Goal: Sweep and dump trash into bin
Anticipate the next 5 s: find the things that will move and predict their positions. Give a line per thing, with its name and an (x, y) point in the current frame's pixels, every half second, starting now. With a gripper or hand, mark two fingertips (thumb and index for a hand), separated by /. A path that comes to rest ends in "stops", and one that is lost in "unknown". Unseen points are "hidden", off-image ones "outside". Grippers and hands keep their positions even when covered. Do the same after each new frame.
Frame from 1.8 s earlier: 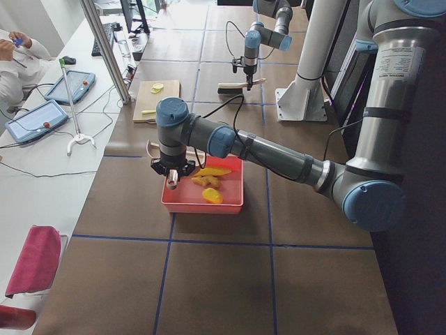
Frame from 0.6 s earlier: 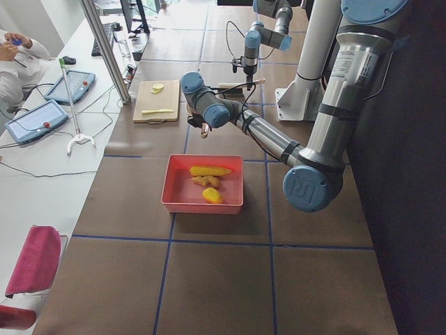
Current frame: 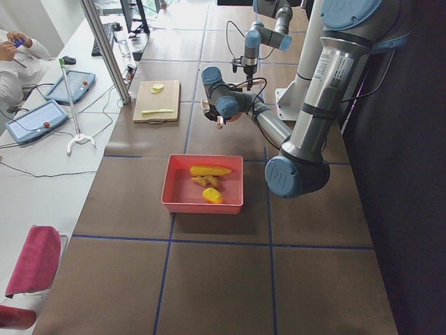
robot's left gripper: (219, 125)/(225, 124) (225, 123)/(231, 123) (225, 125)/(231, 125) (224, 124)/(231, 123) (219, 118)/(235, 117) (214, 108)/(231, 107) (198, 113)/(216, 111) (181, 130)/(199, 125) (170, 176)/(185, 163) (184, 224)/(192, 202) (199, 251)/(207, 226)

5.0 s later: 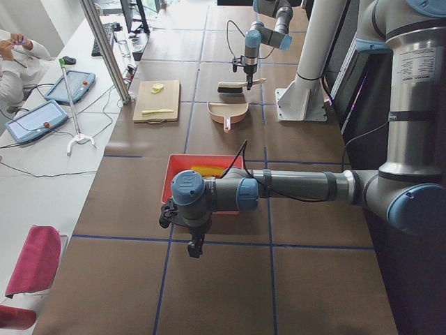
hand brush with black bristles: (238, 86) (236, 83) (234, 71) (231, 52) (228, 39) (229, 34) (232, 31) (234, 31) (235, 34) stops
human hand on the left: (13, 45)/(15, 41) (16, 46)/(18, 42) (16, 47)/(17, 43) (14, 47)/(13, 44) (14, 47)/(14, 43) (10, 45)/(11, 42) (6, 44)/(8, 40) (4, 44)/(6, 40) stops
human hand on the right: (18, 38)/(12, 38) (17, 38)/(11, 37) (15, 37)/(8, 35) (11, 34)/(4, 32) stops
robot's left gripper: (199, 251)/(207, 226) (205, 259)/(211, 233) (204, 258)/(211, 232) (204, 257)/(211, 231) (204, 256)/(211, 231) stops
robot's right gripper: (250, 90)/(249, 88) (248, 90)/(248, 87) (245, 79)/(245, 77) (242, 60)/(242, 58) (237, 41)/(237, 39) (237, 33)/(237, 30) (241, 32)/(241, 30) (242, 34)/(242, 32) (243, 35)/(242, 31) (243, 35)/(242, 28) (239, 25)/(238, 19)

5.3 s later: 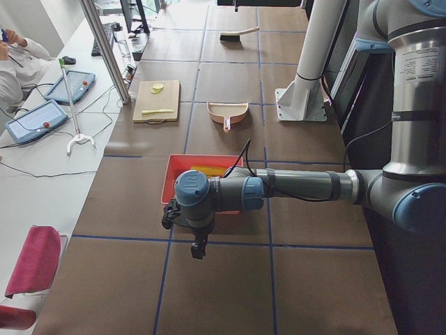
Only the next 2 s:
robot's right gripper: (238, 13)/(236, 7) outside stops

